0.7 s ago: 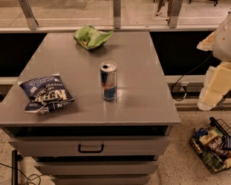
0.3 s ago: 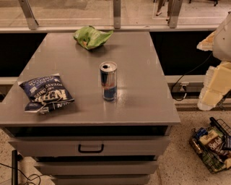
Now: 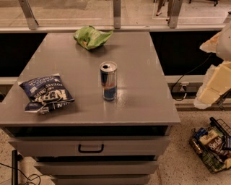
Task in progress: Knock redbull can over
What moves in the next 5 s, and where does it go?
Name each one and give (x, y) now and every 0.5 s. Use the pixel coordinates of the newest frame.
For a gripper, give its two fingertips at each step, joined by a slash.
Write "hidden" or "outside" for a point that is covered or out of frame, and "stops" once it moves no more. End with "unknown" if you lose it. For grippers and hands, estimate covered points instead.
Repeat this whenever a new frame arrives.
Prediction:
robot gripper with cream fingers: (197, 106)/(201, 48) (184, 119)/(199, 71) (171, 117)/(192, 76) (171, 105)/(198, 67) (168, 102)/(198, 64) (164, 103)/(194, 64) (153, 107)/(180, 66) (137, 109)/(162, 68) (120, 108)/(144, 68) (106, 106)/(130, 66) (97, 101)/(119, 65)

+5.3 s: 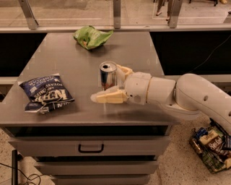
blue and silver Red Bull can: (109, 81) (106, 79) (103, 76) (106, 66) (111, 60) (117, 59) (121, 62) (126, 66) (129, 76) (129, 78) (129, 79)
robot gripper with cream fingers: (92, 98)/(113, 65) (91, 89)/(108, 65) (90, 81)/(103, 66) (94, 72)/(103, 54) (101, 69)/(104, 50) (109, 70)/(108, 51) (116, 73)/(111, 55) (123, 79)/(114, 61) (127, 88)/(117, 72) (127, 92)/(118, 74) (126, 92)/(118, 76)

